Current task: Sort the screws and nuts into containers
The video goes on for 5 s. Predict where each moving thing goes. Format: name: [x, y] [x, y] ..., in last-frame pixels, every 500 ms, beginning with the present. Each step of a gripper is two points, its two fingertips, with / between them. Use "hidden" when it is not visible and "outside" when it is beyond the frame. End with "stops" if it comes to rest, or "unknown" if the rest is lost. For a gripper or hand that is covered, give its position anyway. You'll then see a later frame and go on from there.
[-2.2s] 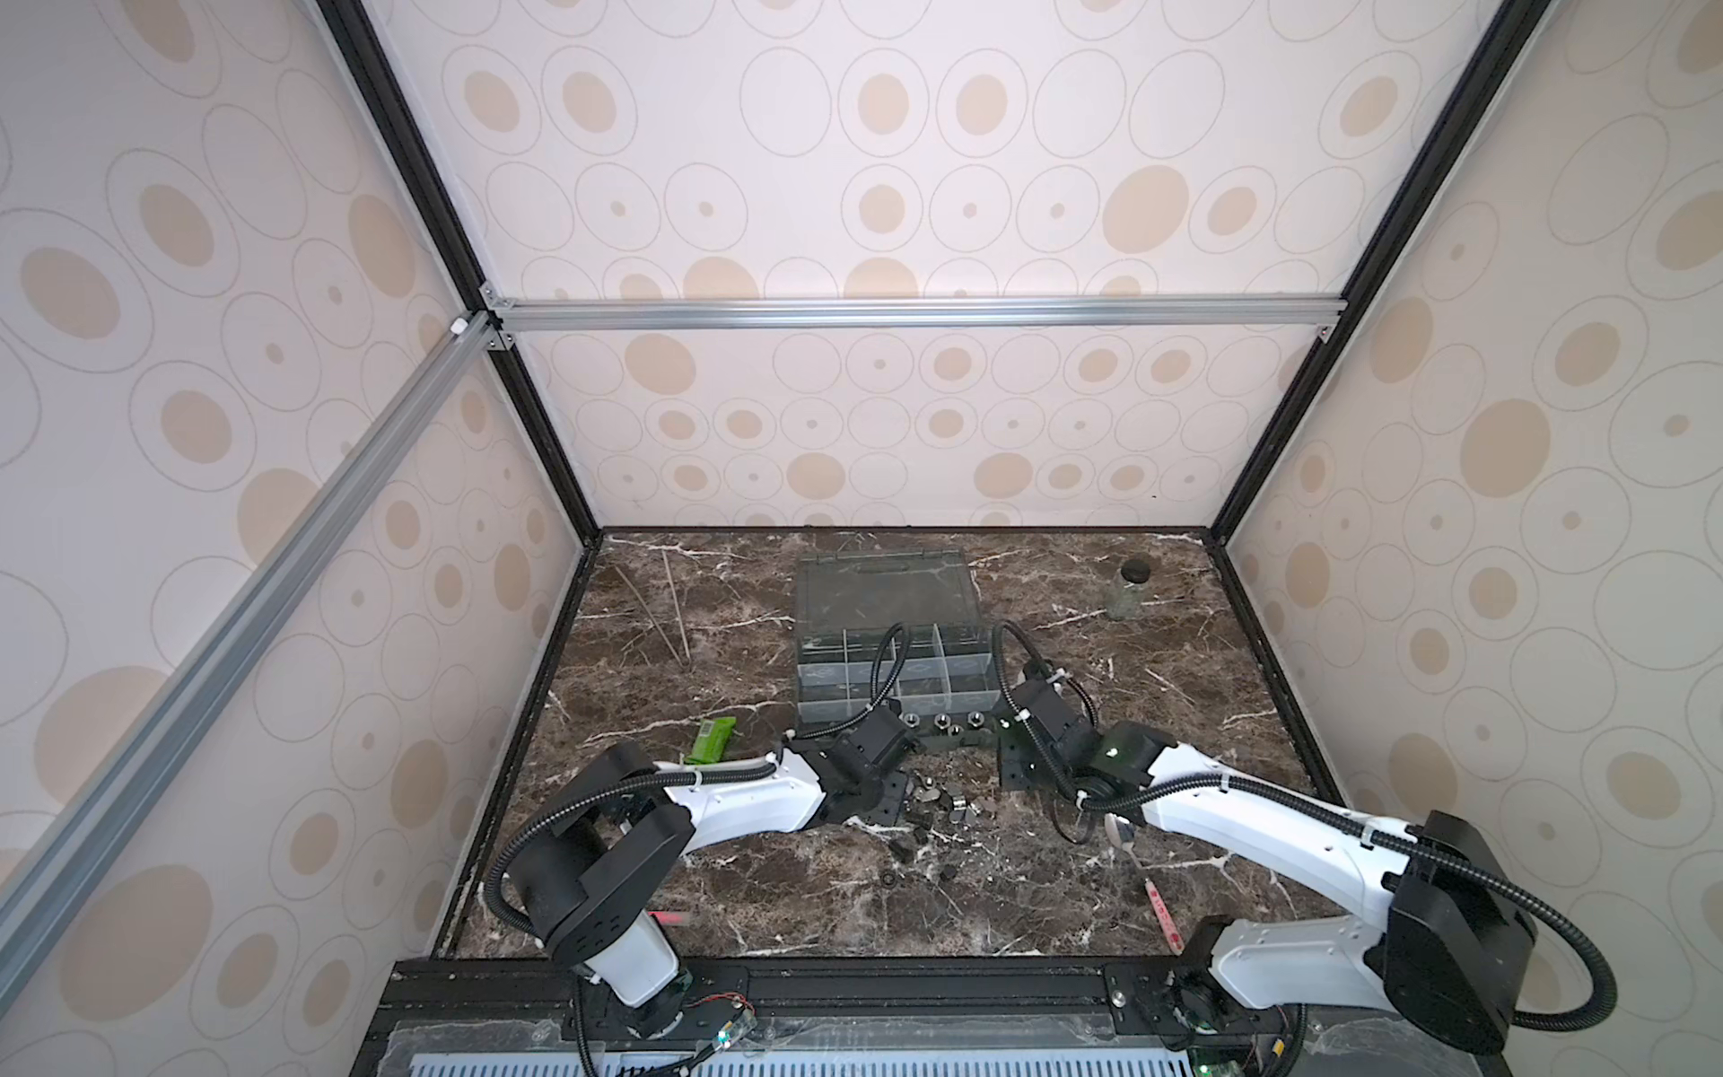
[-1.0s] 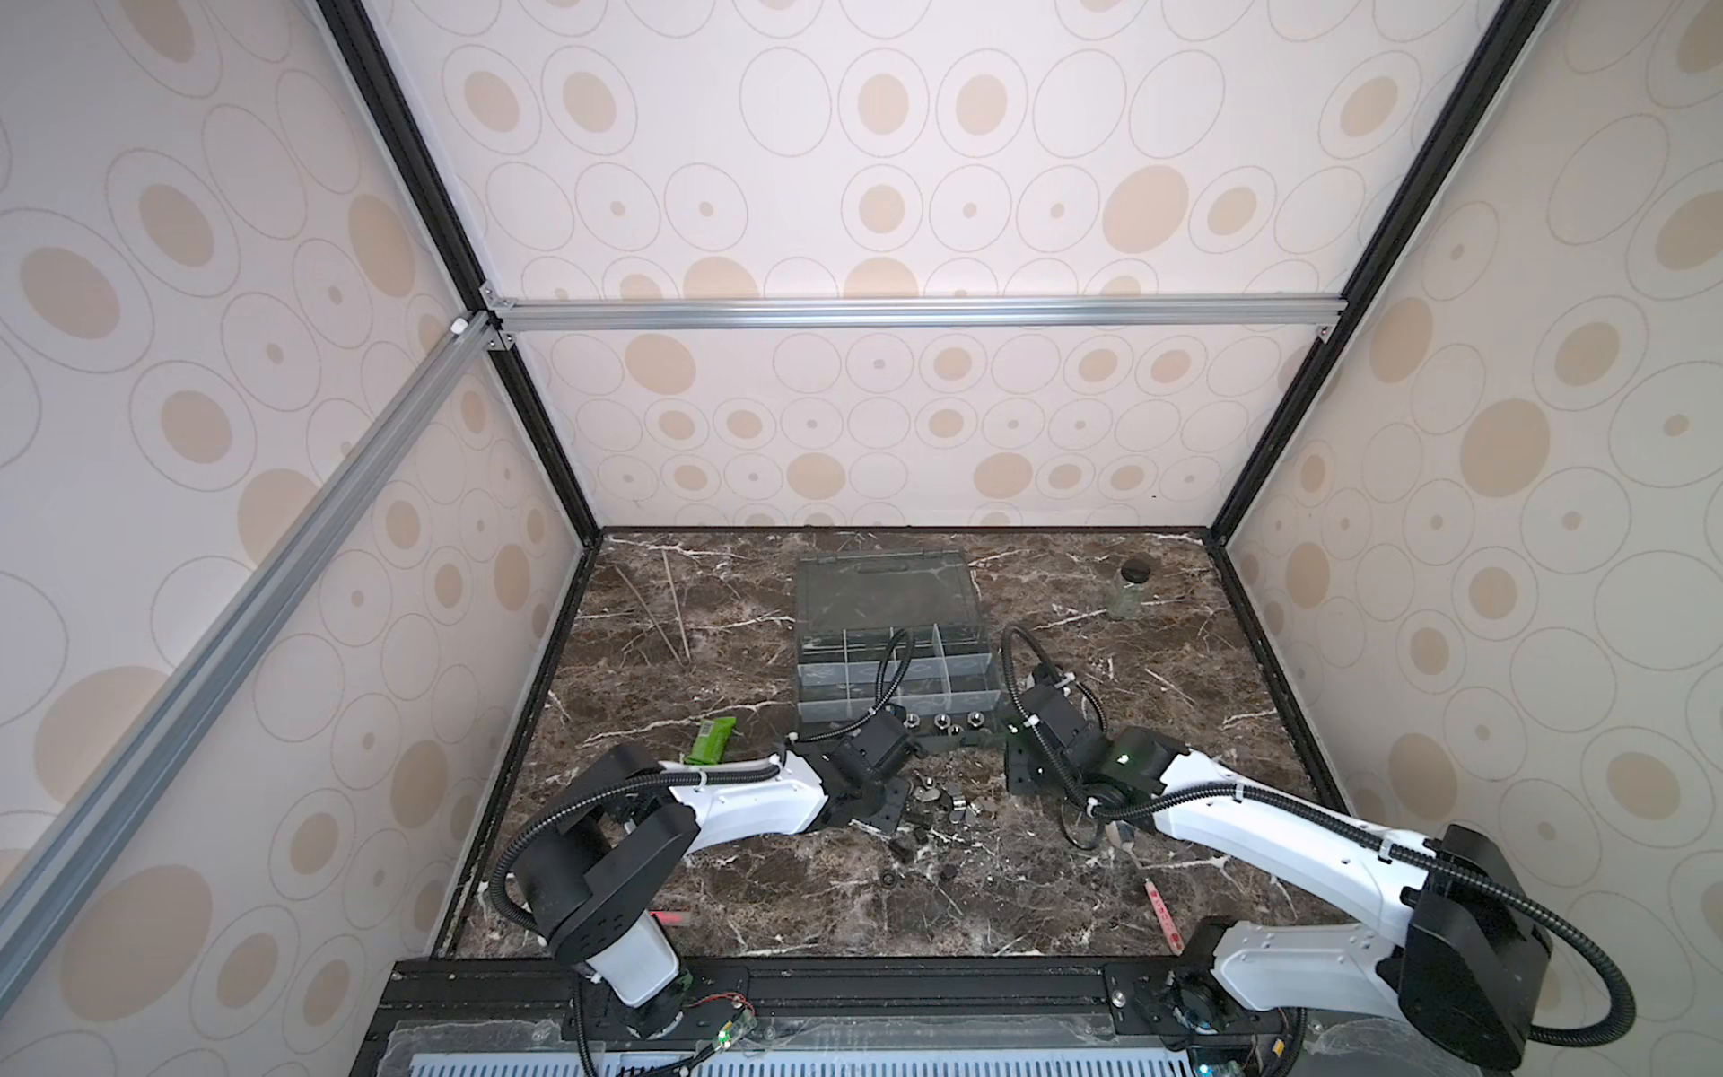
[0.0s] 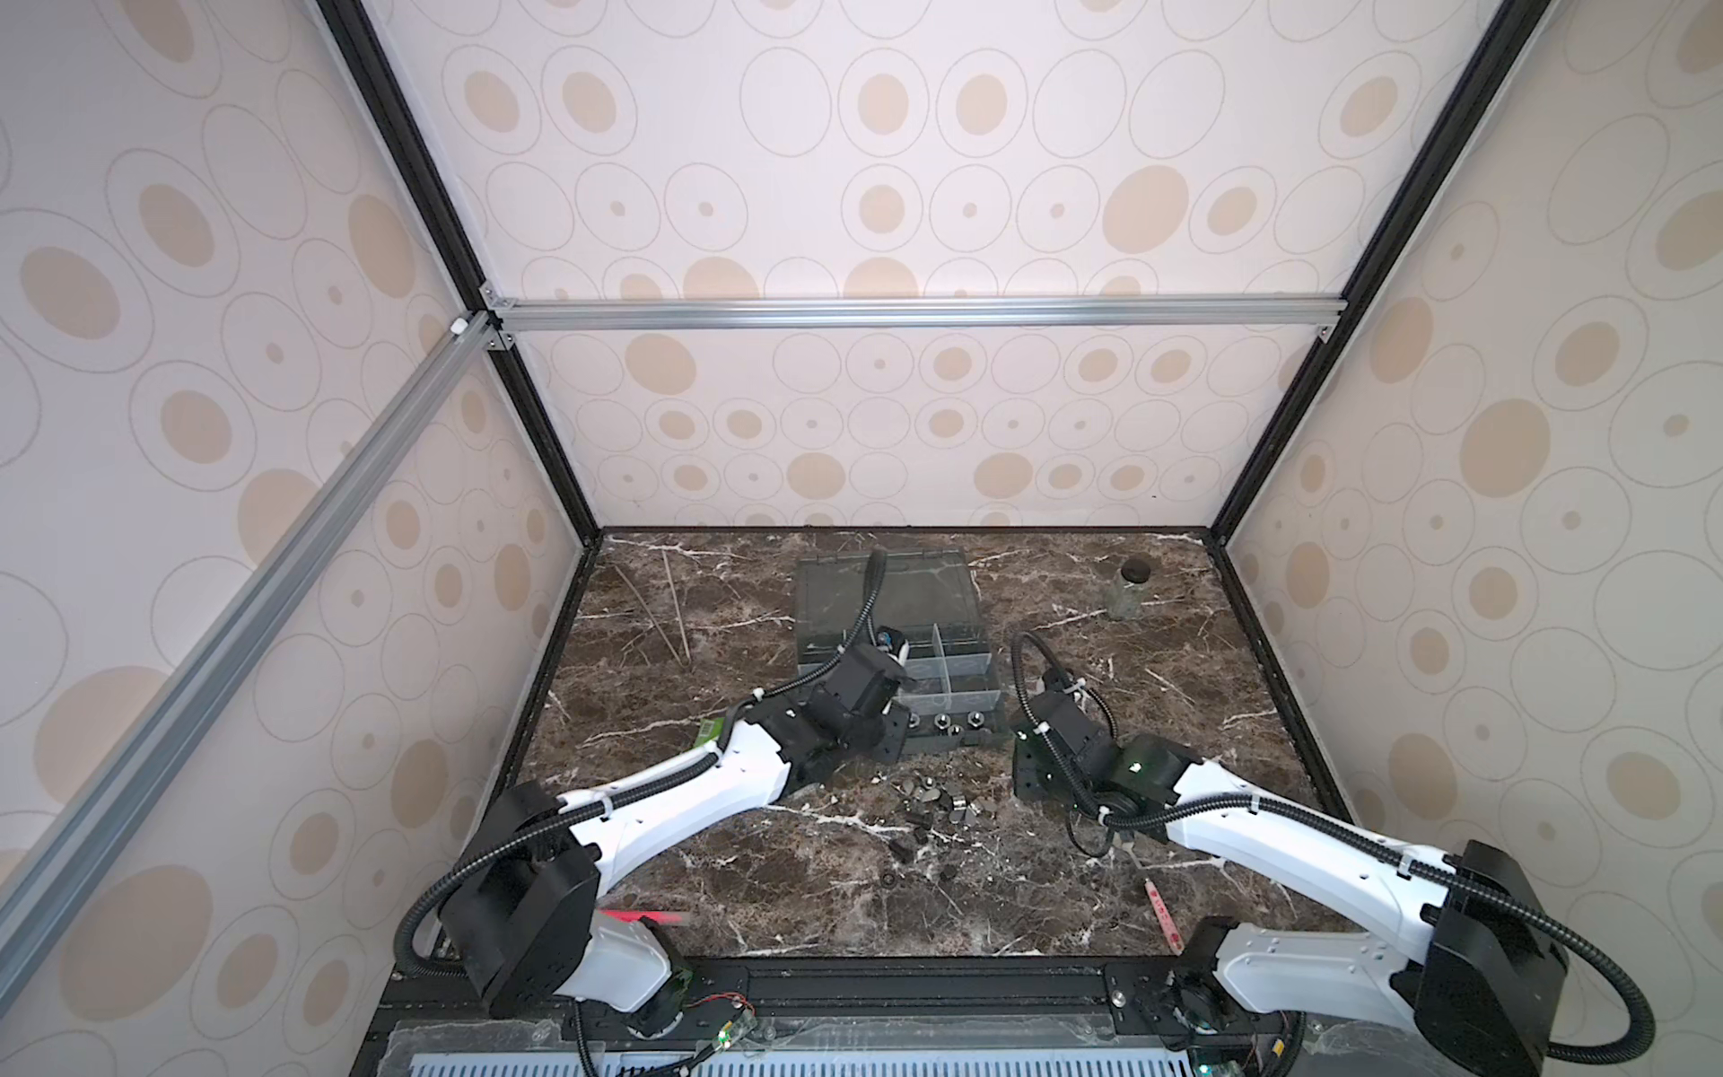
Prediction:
left gripper: [891, 759]/[902, 751] [836, 711]/[847, 701] [825, 699]/[837, 686] [822, 695]/[837, 680] [813, 697]/[827, 680] [798, 713]/[810, 695] [794, 720]/[805, 701] stops
right gripper: [1015, 786]/[1031, 800] [1020, 788]/[1036, 802] [1024, 793]/[1040, 806] [1030, 796]/[1046, 810] [1005, 787]/[1024, 801] [961, 791]/[979, 805] [927, 812]/[946, 825] [900, 833]/[920, 846] [888, 837]/[911, 851] stops

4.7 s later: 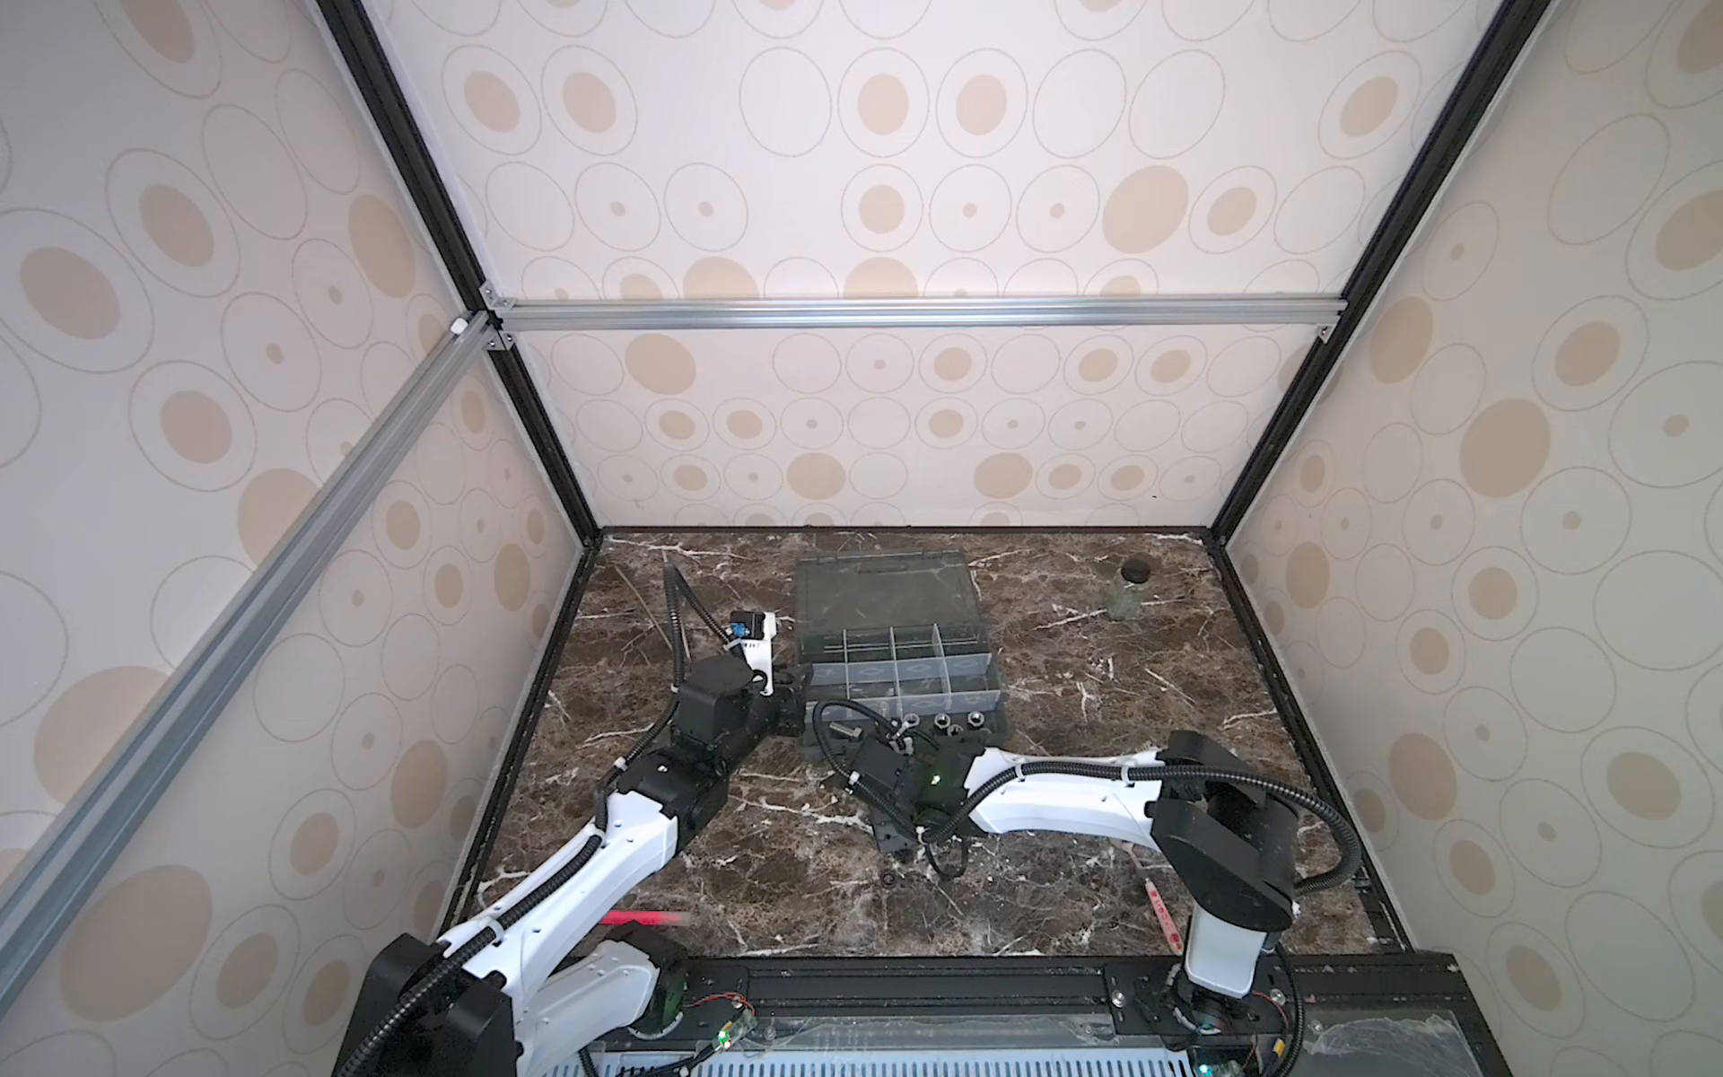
black hex nut: [902, 845] hidden hidden hidden hidden hidden hidden hidden hidden hidden [824, 689]
left gripper: [792, 730]/[802, 708] [789, 732]/[800, 710] [789, 732]/[800, 711] [787, 732]/[797, 711] [785, 732]/[796, 711] [784, 732]/[795, 711] [782, 738]/[792, 716] [763, 768]/[774, 747] [757, 782]/[768, 760] [769, 778]/[780, 757] [777, 772]/[788, 751]
right gripper: [880, 845]/[905, 859] [880, 850]/[902, 859] [882, 853]/[902, 859] [885, 856]/[904, 859] [888, 857]/[905, 859] [890, 858]/[905, 859] [893, 859]/[905, 857] [879, 758]/[890, 759] [830, 702]/[841, 705] [817, 695]/[831, 699] [839, 704]/[856, 710]

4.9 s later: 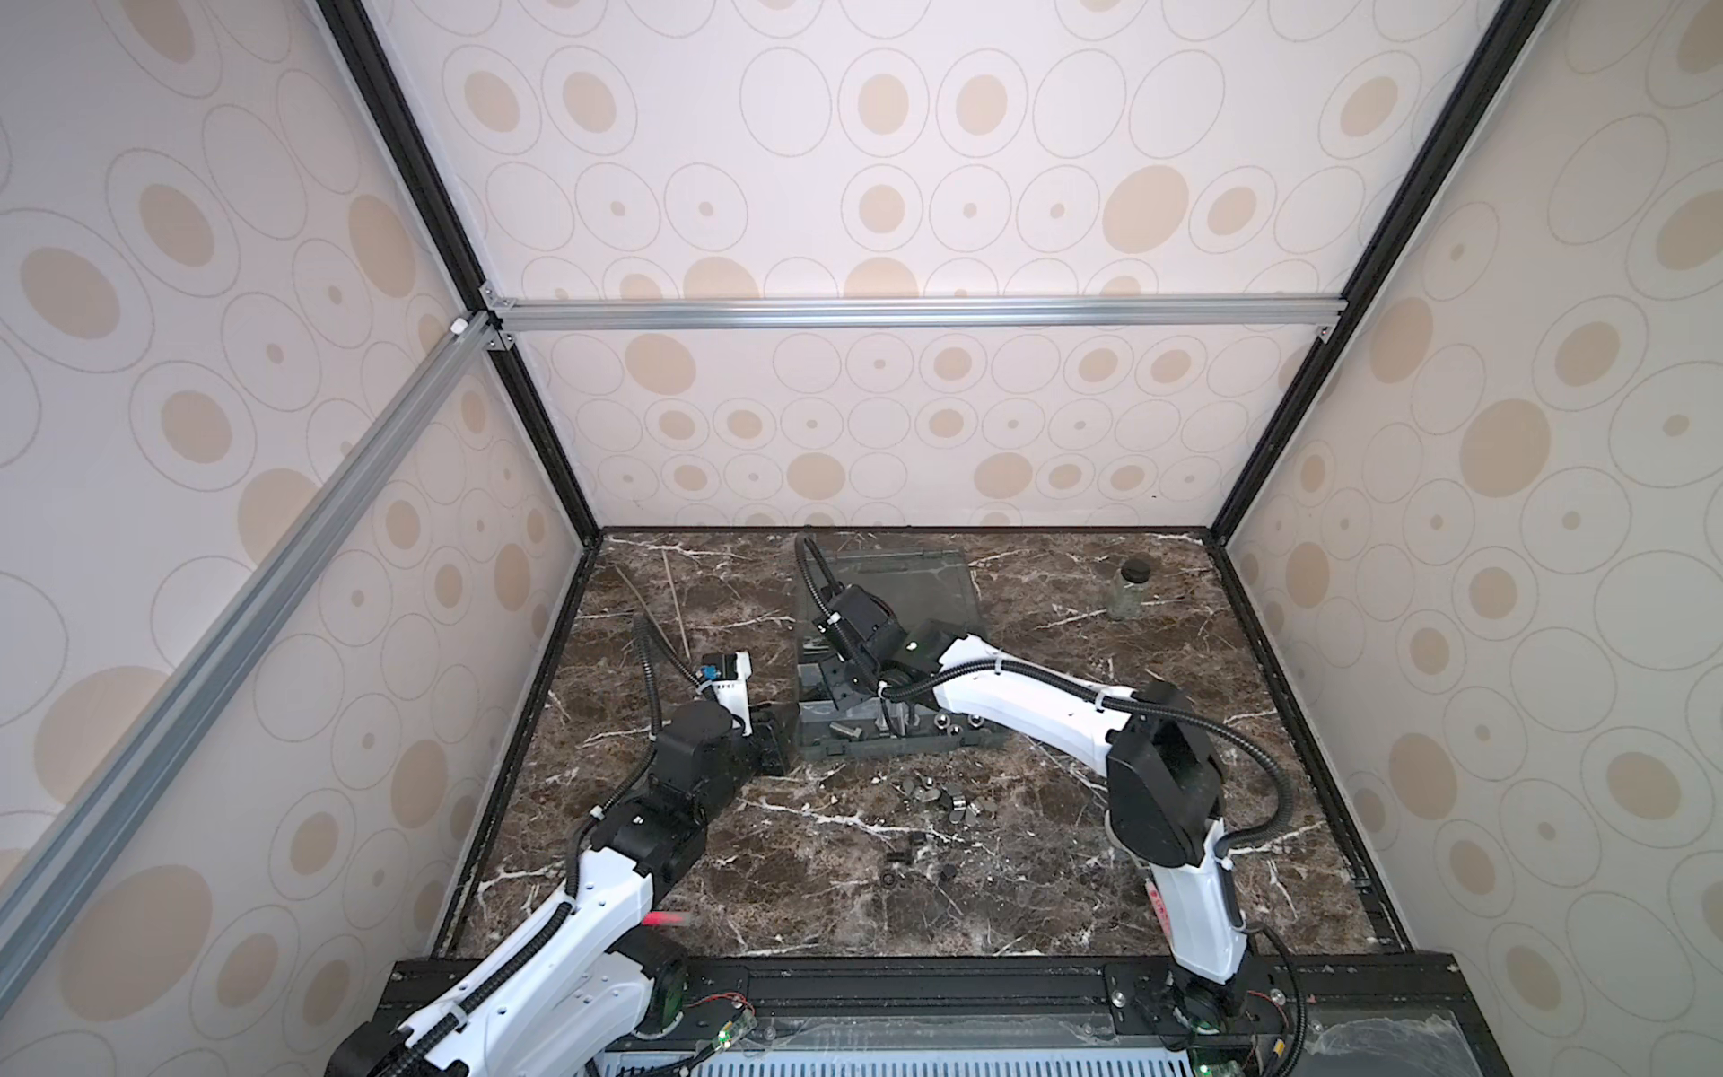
left gripper: [778, 770]/[789, 749] [773, 781]/[783, 759] [789, 805]/[802, 784] [827, 840]/[845, 818] [867, 872]/[888, 850] [883, 884]/[905, 862] [896, 888]/[918, 866] [899, 880]/[921, 859] [896, 862]/[921, 845] stops
right gripper: [832, 700]/[848, 705] [870, 722]/[886, 730] [910, 746]/[926, 754] [956, 763]/[974, 773] [989, 776]/[1008, 787] [1001, 782]/[1020, 793] [1015, 788]/[1034, 801] [1023, 789]/[1042, 802] [1023, 789]/[1042, 802] [1031, 789]/[1050, 802] [1039, 789]/[1058, 802]

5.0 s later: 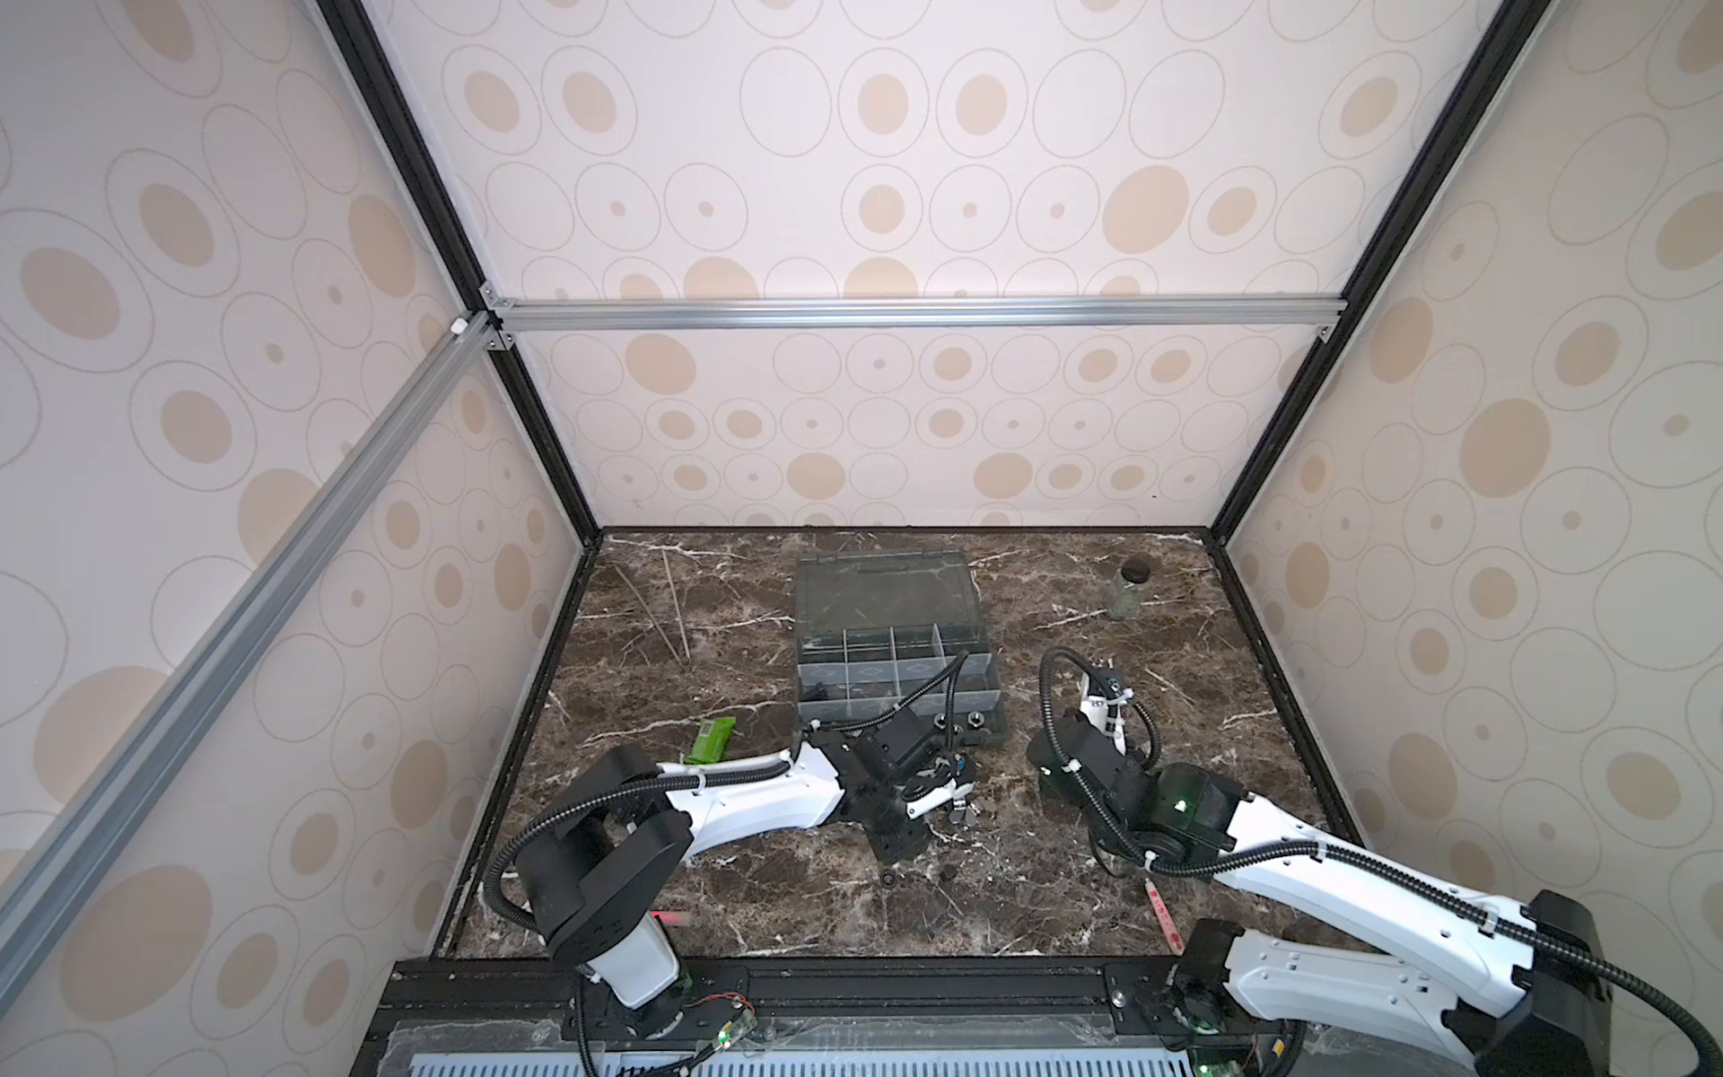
left gripper: [886, 864]/[913, 856] [887, 870]/[911, 861] [888, 872]/[908, 864] [884, 866]/[900, 858] [865, 823]/[878, 815] [829, 733]/[839, 724] [818, 703]/[831, 692] [821, 700]/[837, 684] [811, 710]/[825, 692] [800, 727]/[813, 708] [797, 738]/[810, 719]
right gripper: [1039, 789]/[1058, 802] [1048, 784]/[1067, 797] [1055, 780]/[1074, 794] [1060, 778]/[1078, 794] [1064, 778]/[1083, 794] [1066, 781]/[1085, 797] [1061, 785]/[1080, 801] [1047, 789]/[1066, 805] [1004, 807]/[1022, 820] [956, 824]/[975, 835] [931, 821]/[950, 835]

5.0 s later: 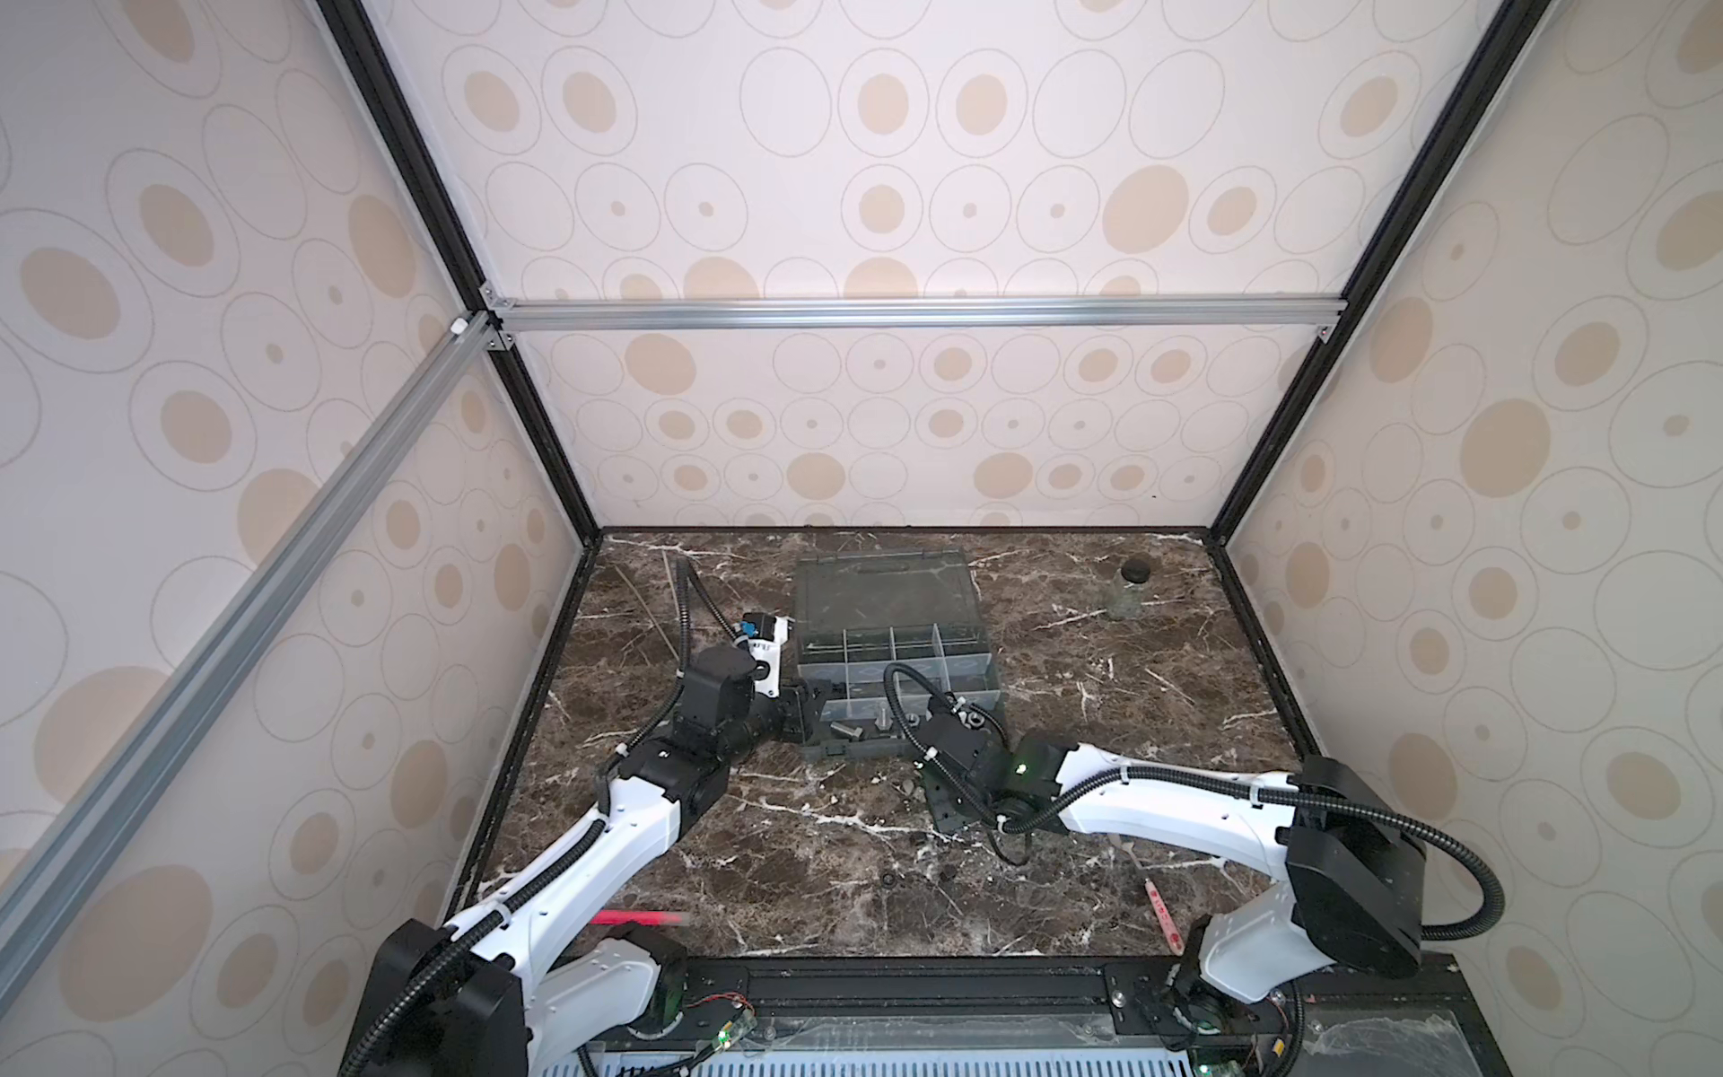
right gripper: [931, 821]/[950, 835] [929, 821]/[948, 835] [925, 824]/[943, 836] [921, 827]/[940, 837] [918, 829]/[937, 837] [915, 835]/[929, 840] [915, 836]/[927, 840] [914, 820]/[924, 822] [904, 743]/[914, 745] [885, 713]/[895, 716] [868, 689]/[882, 693]

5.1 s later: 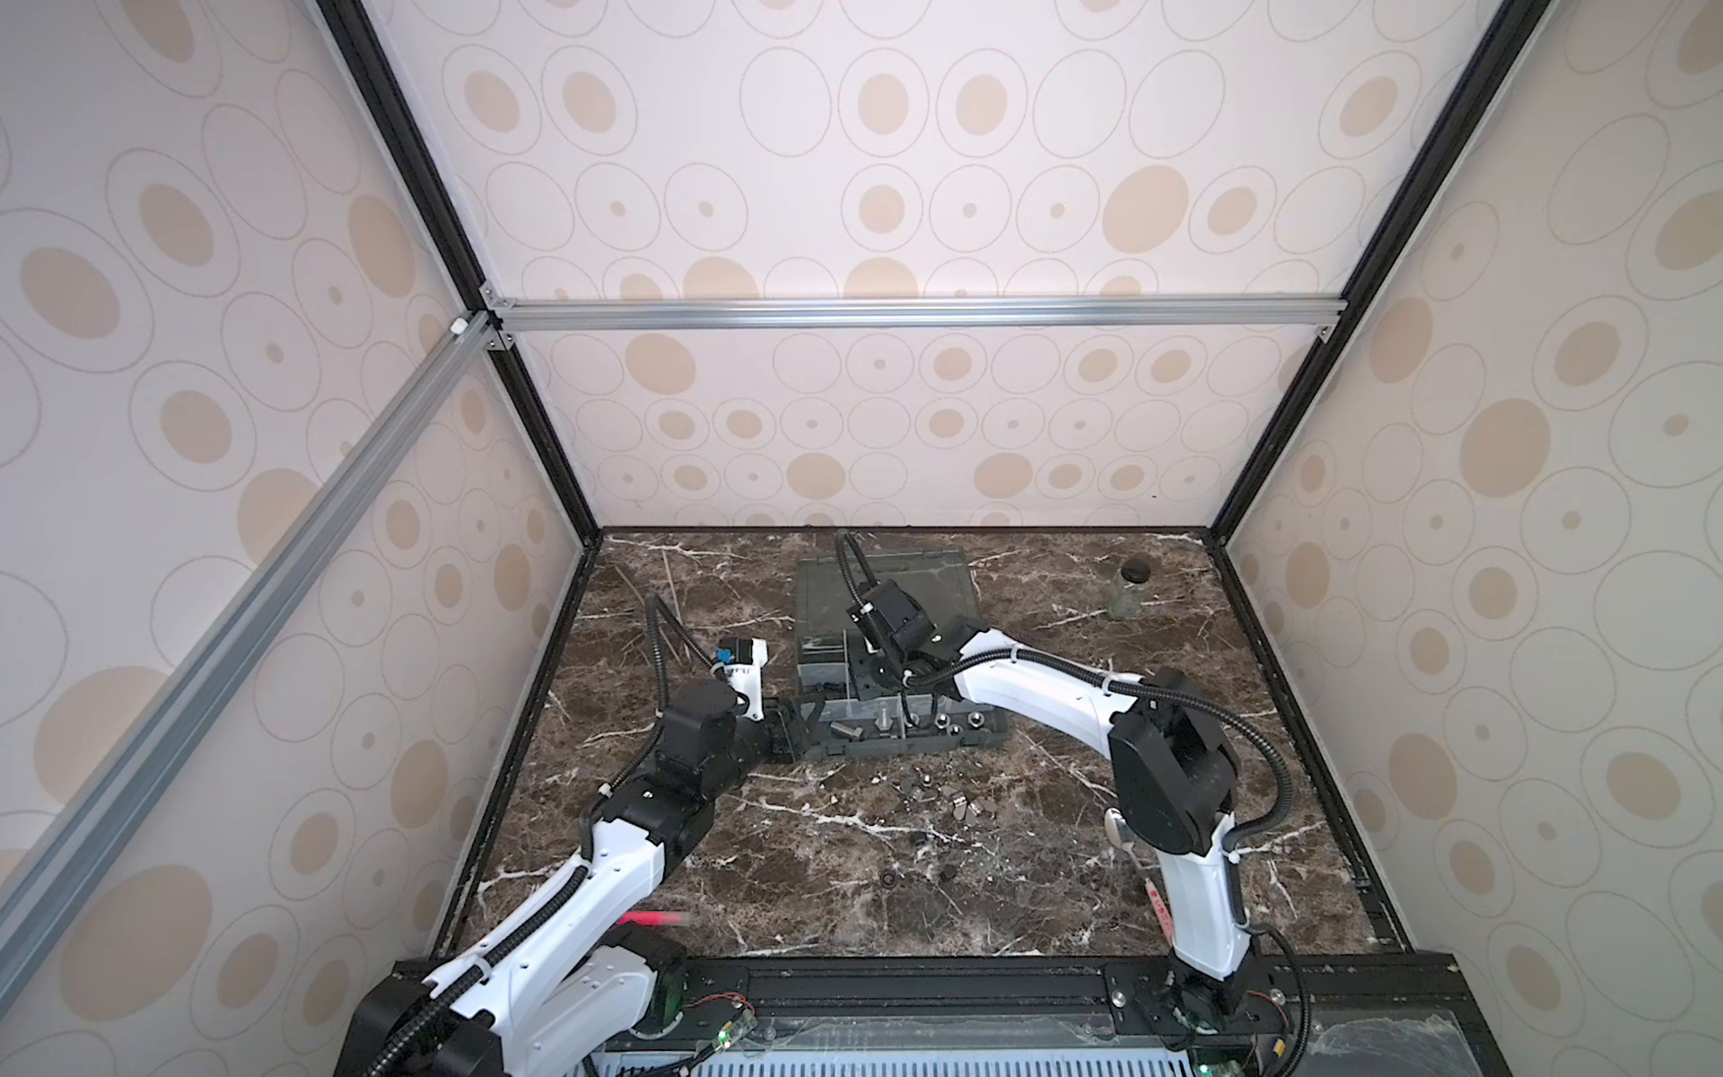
left gripper: [789, 759]/[802, 738] [792, 763]/[806, 741] [807, 774]/[822, 753] [839, 798]/[857, 778] [870, 832]/[891, 816] [886, 862]/[910, 848] [890, 868]/[914, 857] [895, 868]/[911, 859] [892, 828]/[906, 820] [876, 772]/[888, 763] [857, 714]/[868, 704]
right gripper: [867, 689]/[883, 695] [907, 701]/[923, 708] [946, 725]/[963, 734] [983, 767]/[1002, 780] [1002, 775]/[1020, 789] [1015, 784]/[1034, 797] [1024, 788]/[1043, 801] [1026, 789]/[1044, 802] [1028, 791]/[1047, 805] stops

